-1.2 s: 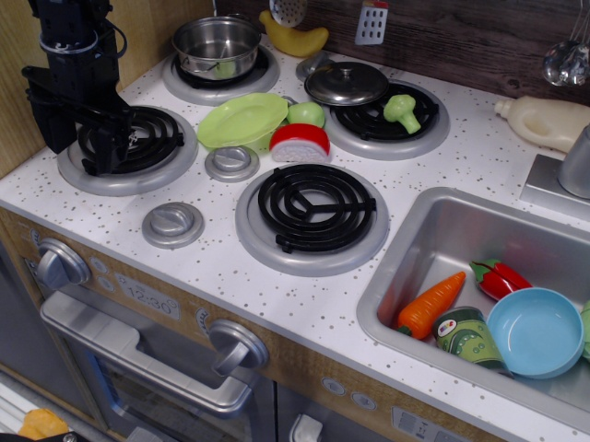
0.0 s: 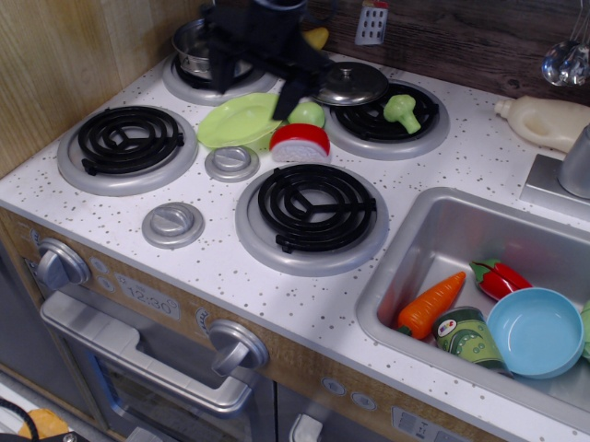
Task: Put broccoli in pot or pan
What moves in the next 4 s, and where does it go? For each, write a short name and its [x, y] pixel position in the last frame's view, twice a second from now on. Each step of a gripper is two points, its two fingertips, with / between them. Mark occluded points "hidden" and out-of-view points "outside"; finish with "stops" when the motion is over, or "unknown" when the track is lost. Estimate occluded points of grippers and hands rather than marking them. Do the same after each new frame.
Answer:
green toy broccoli: [402, 112] [402, 112] [402, 112] [397, 109] [393, 105] [392, 104] [373, 100] [299, 74] [211, 35]
black robot gripper: [221, 91]/[278, 119] [287, 92]/[339, 116] [352, 92]/[400, 113] [362, 98]/[411, 118] [372, 103]/[422, 122] [372, 100]/[419, 115] [353, 100]/[397, 114] [279, 75]/[322, 91] [192, 35]/[234, 52]

